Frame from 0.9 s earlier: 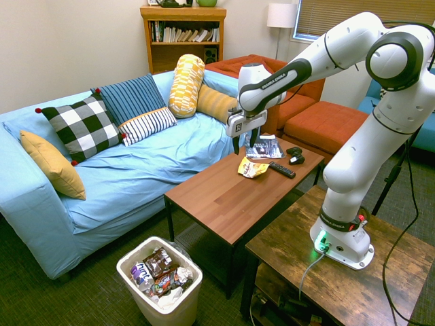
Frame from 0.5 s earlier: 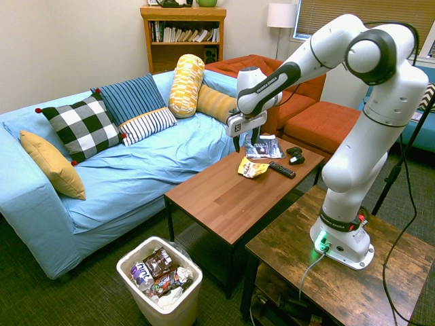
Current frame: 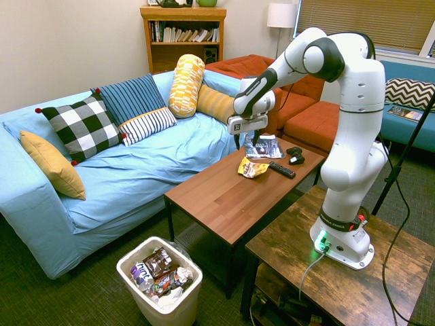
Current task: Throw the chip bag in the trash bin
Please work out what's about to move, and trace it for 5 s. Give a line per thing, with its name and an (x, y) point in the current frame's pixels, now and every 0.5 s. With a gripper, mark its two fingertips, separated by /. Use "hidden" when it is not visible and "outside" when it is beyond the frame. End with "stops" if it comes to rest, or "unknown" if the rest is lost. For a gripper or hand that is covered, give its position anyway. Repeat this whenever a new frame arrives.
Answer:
yellow chip bag: (252, 168) (252, 168) (252, 168) (252, 168) (252, 167) (252, 167) (242, 164) (227, 161) (212, 157) (186, 182) (168, 223)
robot gripper: (239, 150)/(254, 146) (238, 160)/(254, 156) (240, 164)/(255, 160) (242, 167)/(256, 164) (244, 168)/(253, 166) (246, 169)/(250, 168) (235, 167)/(238, 166) (219, 163)/(222, 162) (203, 159)/(206, 158) (175, 187)/(178, 186) (158, 227)/(161, 225)

